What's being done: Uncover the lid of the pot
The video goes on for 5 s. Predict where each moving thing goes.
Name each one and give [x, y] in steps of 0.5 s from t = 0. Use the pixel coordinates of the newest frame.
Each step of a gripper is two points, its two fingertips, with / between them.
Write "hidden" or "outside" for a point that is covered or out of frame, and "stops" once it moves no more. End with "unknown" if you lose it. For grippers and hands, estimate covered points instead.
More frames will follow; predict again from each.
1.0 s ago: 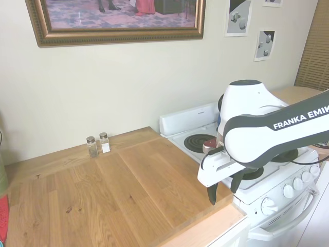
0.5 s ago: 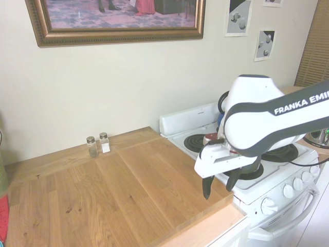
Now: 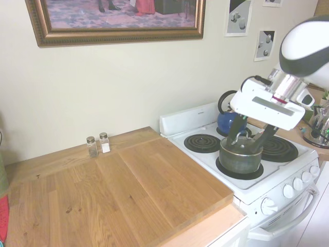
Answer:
glass pot lid with metal handle: [242, 145] [242, 145] [242, 145] [242, 145] [241, 145] [241, 145] [245, 127] [203, 142] [155, 163] [151, 173] [148, 179]
robot gripper: [228, 145]/[251, 152] [223, 127]/[247, 137] [230, 132]/[253, 138] [235, 132]/[249, 137] [238, 133]/[246, 136] [240, 135]/[244, 136] [242, 115]/[246, 116] [201, 130]/[204, 131] [152, 151]/[156, 152] [148, 161]/[152, 162] [145, 167]/[149, 168]

